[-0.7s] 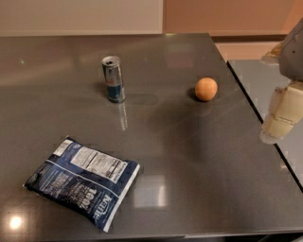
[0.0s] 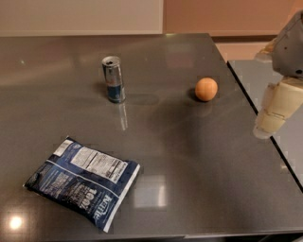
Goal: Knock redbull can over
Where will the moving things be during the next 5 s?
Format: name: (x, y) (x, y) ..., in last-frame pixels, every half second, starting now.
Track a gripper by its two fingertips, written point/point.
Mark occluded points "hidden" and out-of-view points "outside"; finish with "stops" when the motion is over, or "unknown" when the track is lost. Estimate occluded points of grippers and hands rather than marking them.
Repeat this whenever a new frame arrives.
Red Bull can: (114, 79) (114, 79) (114, 79) (114, 79) (114, 79) (114, 79) (114, 79) (115, 79) (115, 78) (118, 76) (125, 68)
robot gripper: (261, 135)/(257, 58) (234, 121)/(234, 52) (207, 107)/(211, 47) (181, 101)/(189, 49) (156, 99)/(167, 53) (129, 96)/(142, 54) (116, 93)/(127, 59) (111, 89)/(118, 67) (105, 85)/(109, 75) (108, 81)/(112, 71) (115, 75)/(119, 65)

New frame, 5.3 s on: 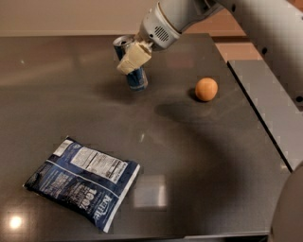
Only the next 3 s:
Red Bull can: (131, 63) (139, 71) (147, 81) (150, 87) (149, 92) (150, 98) (151, 104)
robot gripper: (121, 70)/(125, 61) (130, 80)/(133, 70) (140, 91)/(142, 80) (143, 97)/(144, 86) (143, 103)/(144, 91) (146, 112)/(147, 88) (150, 121)/(150, 85)

